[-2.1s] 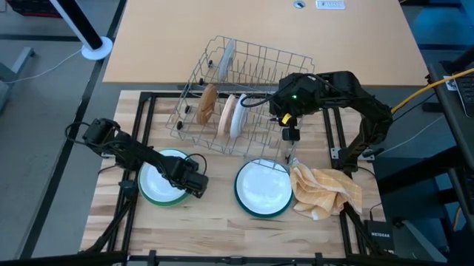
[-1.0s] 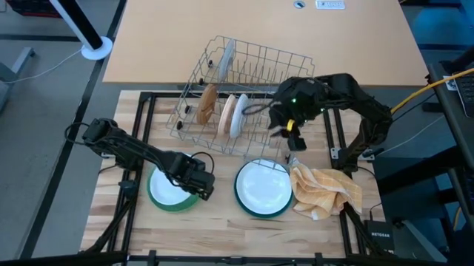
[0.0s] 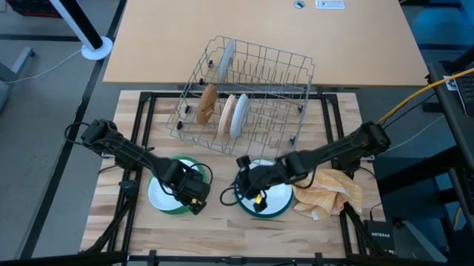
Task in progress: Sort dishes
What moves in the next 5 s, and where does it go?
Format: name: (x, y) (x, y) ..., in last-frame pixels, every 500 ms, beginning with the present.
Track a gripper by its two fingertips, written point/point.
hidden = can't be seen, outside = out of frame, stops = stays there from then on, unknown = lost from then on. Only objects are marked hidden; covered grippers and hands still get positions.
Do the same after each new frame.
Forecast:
robot's left gripper: (188, 201)/(188, 201) (187, 203)/(187, 203) (190, 205)/(190, 205) (184, 204)/(184, 204) (169, 212)/(170, 214) (170, 209)/(170, 217) (171, 207)/(171, 215) (159, 213)/(161, 220) (163, 212)/(167, 218) (168, 212)/(170, 219) (165, 214)/(167, 222)
robot's right gripper: (234, 192)/(232, 185) (220, 194)/(219, 188) (208, 195)/(207, 189) (202, 199)/(201, 194) stops

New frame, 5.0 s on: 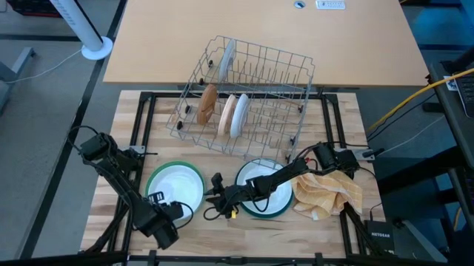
robot's left gripper: (165, 214)/(167, 222) (164, 213)/(167, 220) (167, 211)/(168, 218) (167, 202)/(168, 209) (168, 197)/(171, 203) (168, 195)/(173, 200) (175, 203)/(178, 209) (173, 209)/(176, 215) (174, 208)/(177, 214) (174, 207)/(177, 214) (169, 201)/(173, 206)
robot's right gripper: (206, 199)/(204, 193) (206, 199)/(204, 193) (206, 199)/(204, 193) (206, 199)/(204, 193) (206, 199)/(204, 193) (206, 199)/(204, 194) (206, 199)/(204, 194) (206, 194)/(204, 189) (200, 186)/(199, 180) (204, 182)/(203, 176) (204, 184)/(203, 178)

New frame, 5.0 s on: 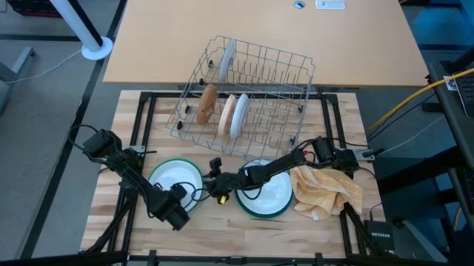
white plate: (176, 186) (176, 187) (178, 192) (178, 192) (178, 193) (178, 193) (178, 193) (177, 193) (176, 192) (174, 194) (173, 199)
light green plate: (176, 187) (177, 188) (178, 194) (177, 194) (177, 194) (177, 194) (177, 195) (176, 195) (176, 194) (175, 195) (173, 198)
robot's left gripper: (169, 201)/(173, 206) (181, 206)/(184, 212) (185, 213)/(188, 219) (182, 214)/(185, 220) (179, 215)/(182, 222) (180, 216)/(182, 223) (179, 214)/(181, 221) (179, 216)/(181, 223) (178, 215)/(181, 221) (180, 219)/(180, 219) (183, 224)/(183, 224)
robot's right gripper: (204, 184)/(203, 178) (205, 184)/(203, 178) (205, 183)/(204, 177) (205, 183)/(204, 177) (204, 183)/(203, 177) (204, 183)/(203, 177) (204, 182)/(203, 177) (204, 182)/(203, 177) (204, 182)/(203, 177) (205, 187)/(204, 181) (206, 200)/(205, 194)

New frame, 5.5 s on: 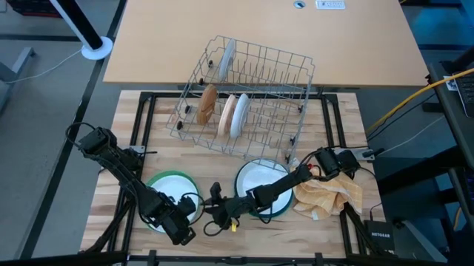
white plate: (171, 203) (170, 203) (170, 203) (171, 203) (173, 203) (175, 203) (177, 202) (179, 199) (179, 196) (180, 191) (180, 187)
light green plate: (170, 201) (170, 202) (170, 202) (171, 202) (173, 202) (175, 202) (177, 201) (178, 199) (179, 196) (179, 192) (179, 188)
robot's left gripper: (187, 224)/(187, 224) (185, 226)/(185, 226) (159, 223)/(161, 230) (148, 219)/(150, 226) (149, 216)/(149, 223) (150, 216)/(151, 223) (155, 213)/(155, 221) (156, 213)/(156, 220) (160, 210)/(160, 218) (163, 209)/(161, 216) (169, 204)/(167, 211)
robot's right gripper: (202, 209)/(200, 204) (203, 209)/(201, 204) (203, 209)/(201, 203) (203, 208)/(201, 202) (203, 208)/(201, 202) (203, 208)/(201, 203) (204, 202)/(202, 196) (207, 199)/(204, 194) stops

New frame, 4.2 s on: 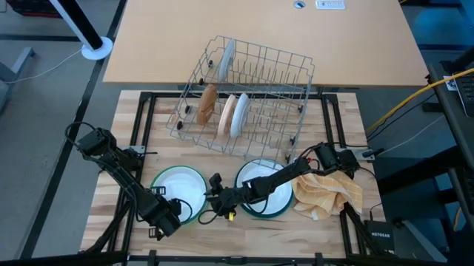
white plate: (179, 194) (180, 189) (180, 186) (181, 183) (181, 180) (179, 179) (181, 179) (184, 177) stops
light green plate: (179, 195) (179, 190) (179, 187) (180, 184) (180, 182) (181, 181) (182, 182) (183, 181) (186, 179) stops
robot's left gripper: (160, 210)/(160, 217) (167, 206)/(165, 213) (170, 203)/(168, 210) (171, 204)/(171, 205) (173, 205)/(173, 205) (173, 205)/(173, 205) (176, 203)/(176, 203) (181, 199)/(181, 199) (183, 199)/(183, 199) (183, 198)/(183, 200) (184, 196)/(183, 204)
robot's right gripper: (207, 199)/(205, 194) (207, 198)/(205, 192) (207, 196)/(205, 191) (205, 194)/(204, 189) (202, 195)/(201, 189) (202, 195)/(201, 189) (201, 197)/(200, 191) (201, 198)/(199, 192) (201, 193)/(201, 190) (202, 194)/(201, 192) (196, 198)/(195, 197)

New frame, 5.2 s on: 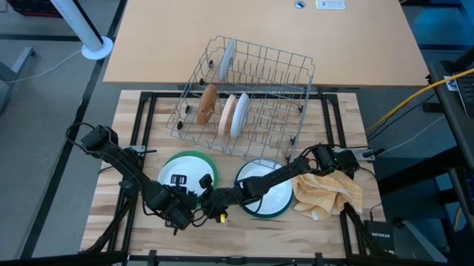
white plate: (186, 178) (190, 177) (196, 177) (198, 176) (198, 174) (198, 173) (198, 173) (197, 174) (209, 168) (222, 127) (233, 69)
robot's left gripper: (185, 195)/(184, 203) (187, 194)/(186, 201) (191, 197)/(191, 200) (193, 195)/(193, 195) (194, 195)/(194, 195) (195, 193)/(195, 193) (195, 190)/(195, 190) (194, 189)/(194, 189) (202, 179)/(202, 179) (218, 140)/(218, 140) (230, 80)/(230, 80)
robot's right gripper: (195, 200)/(195, 199) (196, 201)/(195, 199) (201, 199)/(200, 198) (202, 195)/(201, 192) (204, 191)/(202, 186) (206, 183)/(205, 178) (217, 177)/(215, 171) (239, 162)/(237, 156) (248, 127)/(249, 120) (271, 85)/(275, 78) (286, 58)/(292, 53)

